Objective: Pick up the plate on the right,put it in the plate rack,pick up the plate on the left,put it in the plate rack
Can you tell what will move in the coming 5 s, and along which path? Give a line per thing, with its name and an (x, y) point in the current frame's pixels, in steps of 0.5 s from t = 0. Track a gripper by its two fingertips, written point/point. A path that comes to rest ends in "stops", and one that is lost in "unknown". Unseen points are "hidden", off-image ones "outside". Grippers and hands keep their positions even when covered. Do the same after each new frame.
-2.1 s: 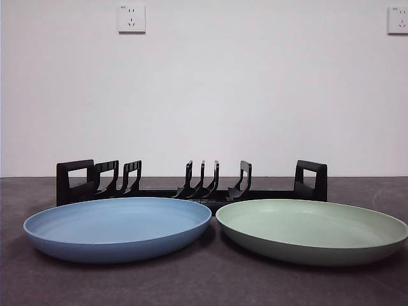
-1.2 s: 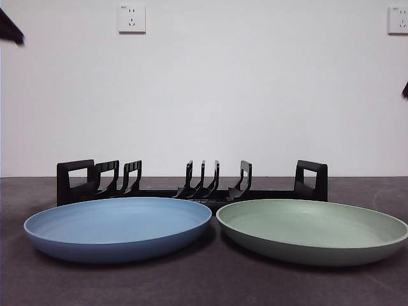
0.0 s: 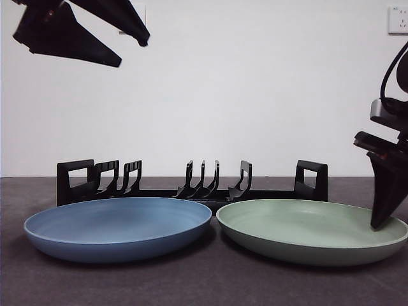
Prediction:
green plate: (312, 231) (321, 224) (303, 151) (268, 118) (261, 116) (246, 118) (206, 119) (166, 68) (142, 56) (132, 60) (124, 90)
left gripper: (145, 43)/(120, 63) (154, 52)/(130, 71) (172, 83)/(167, 69) (164, 131)/(178, 89) (170, 154)/(178, 115) (177, 150)/(177, 123) (177, 137)/(174, 116) (178, 60)/(171, 56) (149, 26)/(141, 25) (134, 29)/(127, 29) (126, 60)/(119, 59)
right gripper: (375, 228)/(407, 238) (385, 212)/(397, 218) (373, 141)/(385, 145) (341, 109)/(356, 114) (336, 101)/(352, 107) (326, 85)/(346, 100) (304, 57)/(334, 90) (326, 0)/(357, 11) (327, 0)/(361, 13) (328, 0)/(361, 15) (328, 0)/(363, 18)

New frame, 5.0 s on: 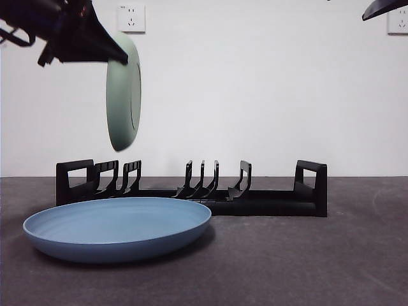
green plate: (124, 91) (122, 124) (119, 139) (121, 143) stops
blue plate: (118, 229) (118, 229) (118, 229) (118, 229) (118, 229) (118, 229) (118, 228) (130, 199) (163, 157) (194, 134) (215, 137)
left gripper: (126, 61)/(119, 61) (127, 94)/(119, 93) (125, 112)/(118, 111) (124, 108)/(107, 118) (105, 10)/(83, 30) outside outside outside (149, 100)/(163, 75) (175, 183)/(188, 131) (199, 162)/(202, 133)
right gripper: (328, 0)/(363, 18) (328, 0)/(363, 18) (328, 0)/(363, 19) (324, 6)/(358, 27) (262, 51)/(291, 83) (211, 179)/(242, 197) (198, 222)/(215, 232) (221, 201)/(230, 202) (253, 160)/(263, 163) (283, 129)/(294, 132) (299, 108)/(311, 113)

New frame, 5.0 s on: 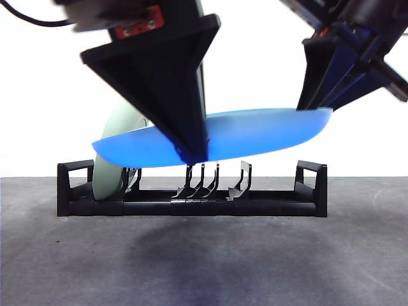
blue plate: (213, 137) (262, 123) (269, 77) (238, 51) (222, 44) (232, 104) (237, 141) (242, 147) stops
left gripper: (197, 163)/(200, 134) (258, 139)/(255, 116) (289, 59)/(280, 55) (249, 9)/(241, 10) (231, 10)/(223, 10) (246, 72)/(238, 71) (253, 113)/(240, 116) (256, 120)/(237, 129) outside outside (4, 2)/(3, 3)
right gripper: (299, 112)/(310, 116) (304, 15)/(342, 50) outside outside outside outside outside outside (399, 6)/(405, 9) outside (388, 42)/(391, 46)

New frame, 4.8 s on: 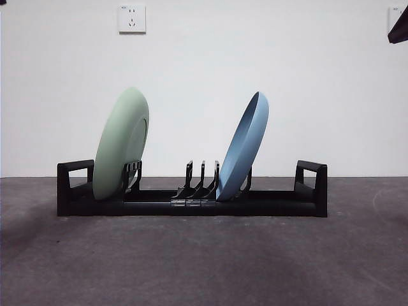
right gripper: (389, 38)/(391, 42) (387, 50)/(390, 54) (387, 54)/(390, 58) (387, 54)/(390, 58) (387, 54)/(390, 58) (399, 41)/(402, 45) outside outside outside outside outside

